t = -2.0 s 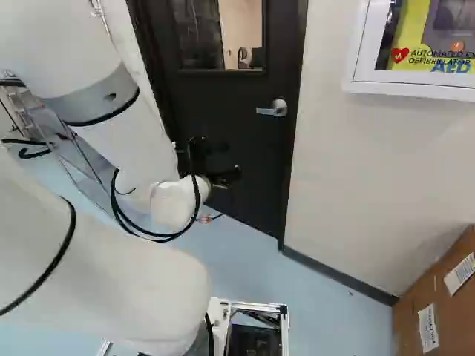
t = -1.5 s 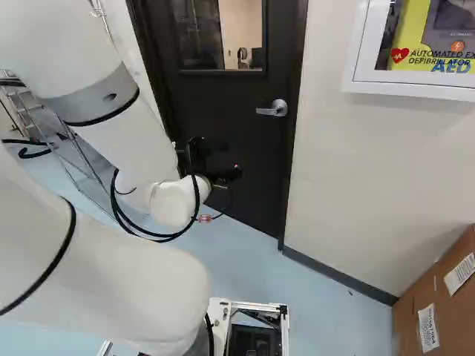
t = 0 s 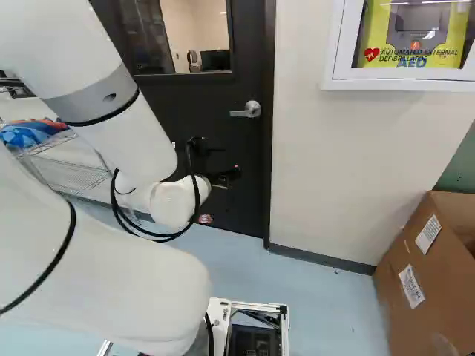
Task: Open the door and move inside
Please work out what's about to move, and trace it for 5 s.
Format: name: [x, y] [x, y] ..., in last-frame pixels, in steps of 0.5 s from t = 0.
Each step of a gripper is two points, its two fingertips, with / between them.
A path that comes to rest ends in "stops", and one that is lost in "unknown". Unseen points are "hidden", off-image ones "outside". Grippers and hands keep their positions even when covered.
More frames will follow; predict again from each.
black robot gripper: [235, 168]/[240, 170] [235, 168]/[240, 170] [235, 168]/[240, 170] [235, 168]/[240, 170] [236, 157]/[240, 160] [236, 147]/[241, 150] [237, 137]/[241, 139] [237, 127]/[241, 129] [237, 117]/[242, 120] [238, 109]/[243, 111] [241, 106]/[246, 108]

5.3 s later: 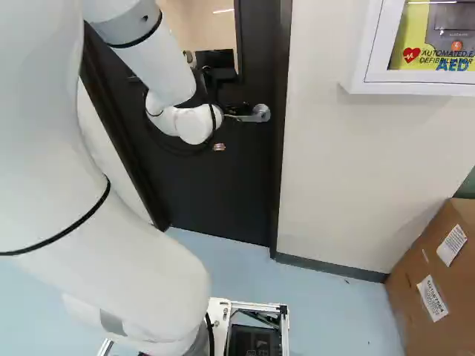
black robot gripper: [243, 105]/[248, 107] [245, 112]/[249, 114] [246, 121]/[251, 123] [247, 130]/[251, 132] [247, 134]/[251, 136] [247, 137]/[251, 139] [246, 137]/[251, 139] [246, 129]/[250, 132] [246, 122]/[250, 124] [247, 116]/[251, 118] [248, 109]/[253, 112]

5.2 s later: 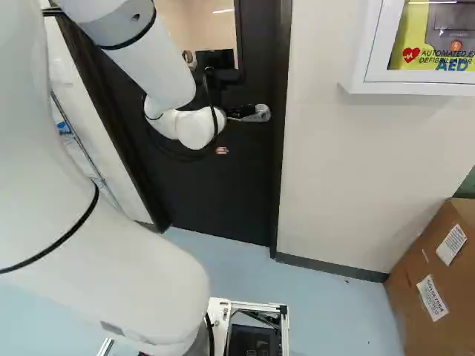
black robot gripper: [249, 107]/[253, 109] [250, 114]/[255, 117] [252, 122]/[256, 124] [253, 130]/[258, 132] [257, 131]/[261, 133] [261, 132]/[265, 135] [261, 131]/[264, 134] [258, 128]/[262, 131] [254, 126]/[258, 129] [251, 124]/[254, 127] [244, 122]/[247, 125]

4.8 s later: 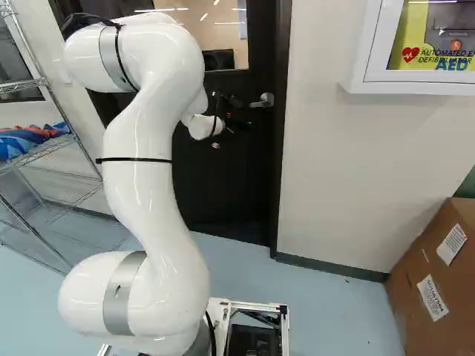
black robot gripper: [249, 123]/[252, 126] [236, 121]/[240, 123] [220, 117]/[224, 119] [216, 115]/[220, 118] [212, 114]/[216, 116] [212, 114]/[215, 116] [211, 116]/[215, 118] [211, 118]/[216, 121] [212, 121]/[217, 123] [214, 124]/[218, 126] [215, 126]/[220, 129]

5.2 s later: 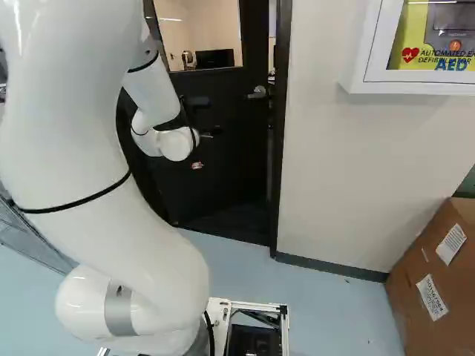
black door with window and silver lever handle: [191, 94] [191, 94] [191, 94] [191, 94] [191, 94] [191, 94] [190, 96] [189, 99] [189, 102] [189, 106] [190, 111]
black robot gripper: [216, 128]/[220, 130] [218, 130]/[223, 132] [221, 133]/[226, 136] [229, 137]/[233, 139] [235, 139]/[240, 142] stops

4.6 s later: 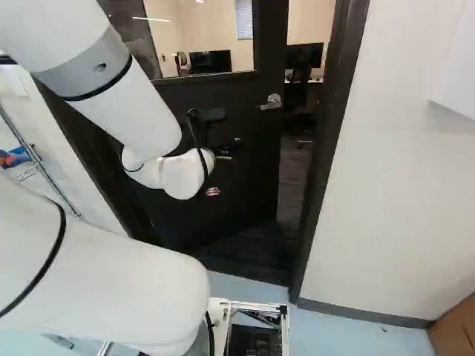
black door with window and silver lever handle: [189, 107] [190, 112] [192, 114] [194, 116] [195, 118] [195, 118] [191, 116] [185, 114] [177, 111] [171, 110] [165, 108]
black robot gripper: [235, 139]/[240, 142] [235, 139]/[240, 142] [236, 139]/[241, 142] [237, 139]/[241, 142] [239, 139]/[243, 142] [245, 141]/[248, 144] [242, 139]/[246, 142] [235, 136]/[239, 140] [226, 133]/[231, 136] [217, 130]/[221, 133] [207, 126]/[212, 129]

